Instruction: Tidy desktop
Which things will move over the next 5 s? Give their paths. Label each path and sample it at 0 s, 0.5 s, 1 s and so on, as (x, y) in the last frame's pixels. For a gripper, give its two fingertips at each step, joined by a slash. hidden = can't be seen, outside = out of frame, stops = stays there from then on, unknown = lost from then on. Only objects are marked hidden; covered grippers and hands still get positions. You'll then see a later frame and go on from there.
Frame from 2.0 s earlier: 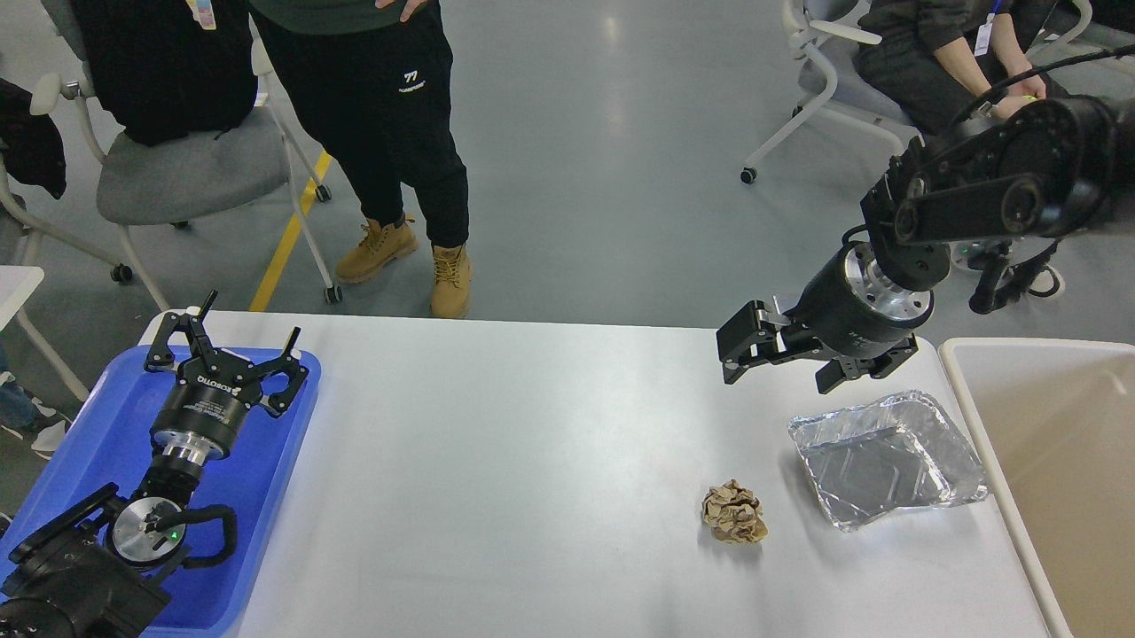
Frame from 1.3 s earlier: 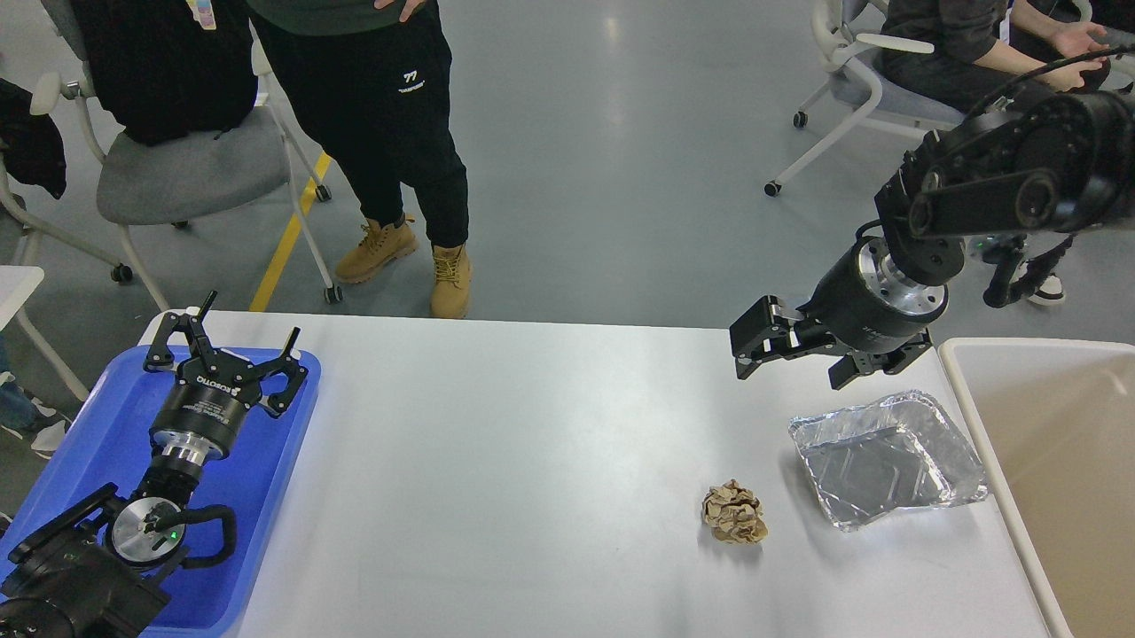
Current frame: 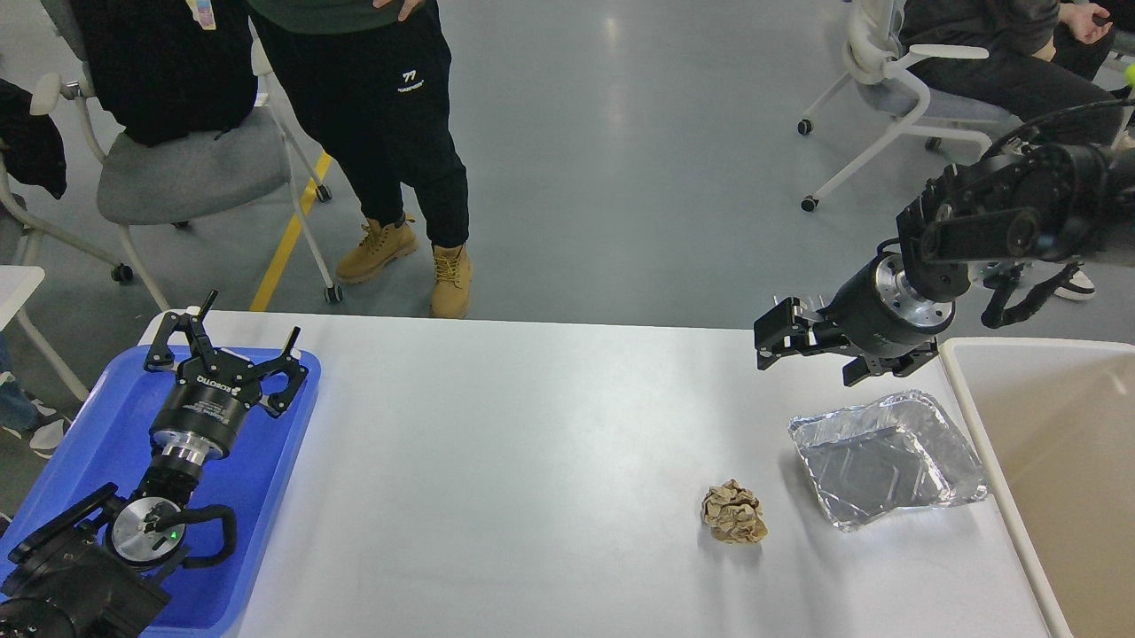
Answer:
aluminum foil tray: (887, 461) (887, 461) (887, 461) (887, 461) (887, 461) (887, 461) (887, 461) (887, 461) (887, 461) (883, 463) (854, 489)
robot's right gripper: (755, 345)/(830, 362) (783, 352)/(856, 374) (787, 368)/(859, 391) (791, 368)/(863, 392) (809, 367)/(881, 398) (844, 380)/(914, 423) (901, 435)/(965, 485) (918, 456)/(971, 512) (932, 473)/(978, 528) (922, 478)/(941, 500) (900, 488)/(900, 488)

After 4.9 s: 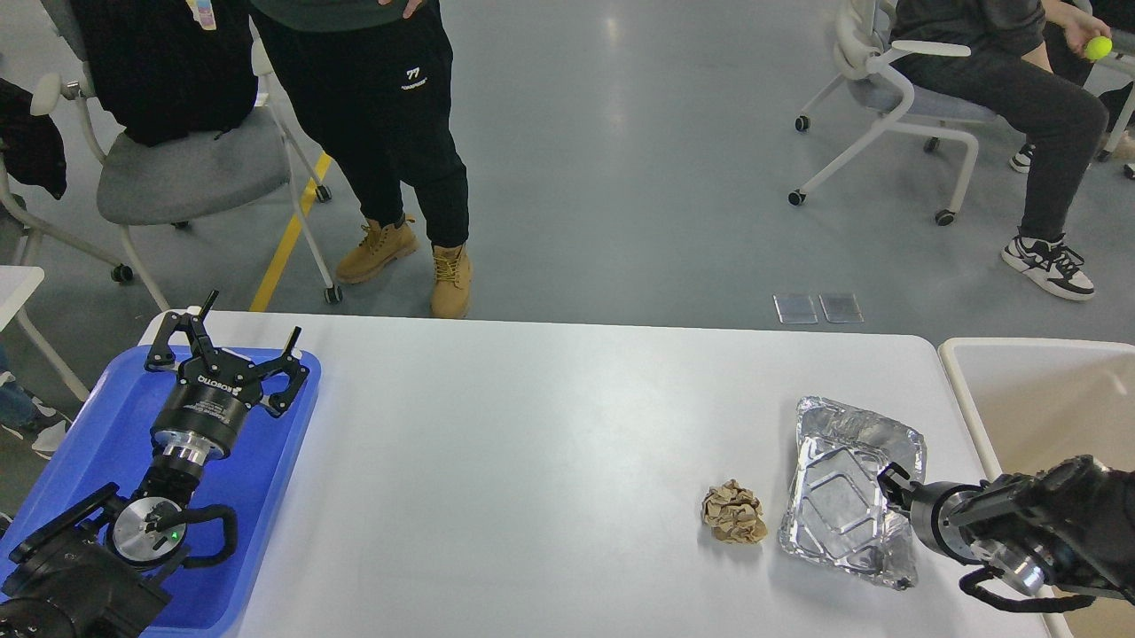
aluminum foil tray: (855, 491) (851, 482) (890, 421) (899, 354) (890, 315) (957, 287) (1106, 318) (1126, 404) (1131, 473) hidden hidden
robot's right gripper: (903, 488)/(903, 488) (900, 484)/(900, 484) (950, 404)/(950, 404) (938, 331)/(938, 331) (919, 274)/(919, 274) (967, 251)/(967, 251) outside outside outside outside outside

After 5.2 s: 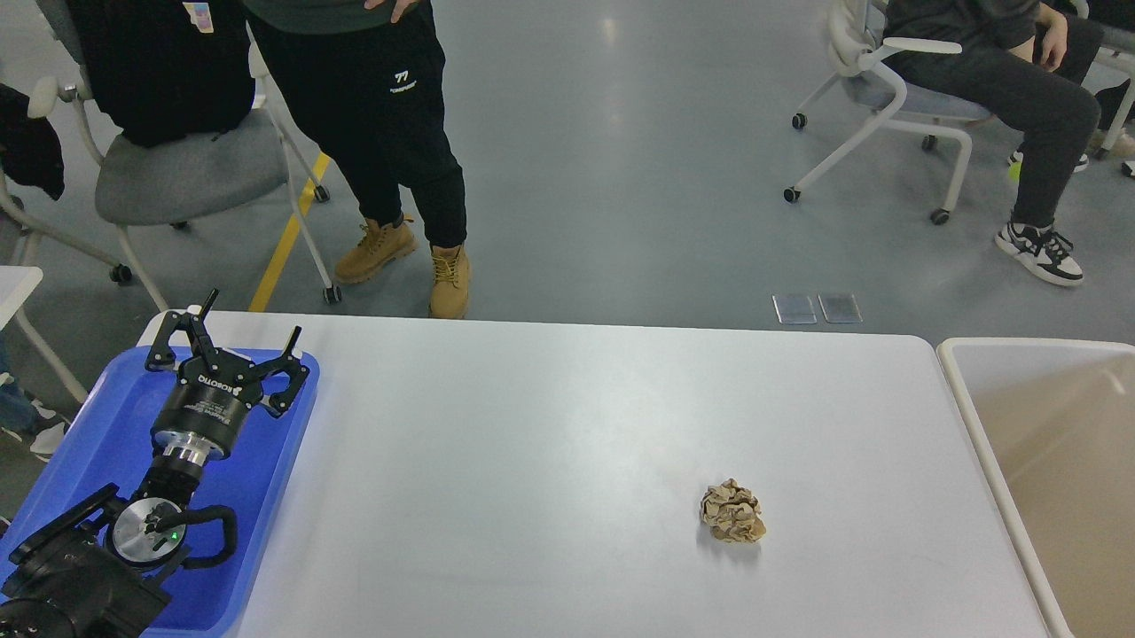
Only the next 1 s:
robot's right gripper: outside (1013, 190)/(1092, 225) (846, 243)/(934, 256)

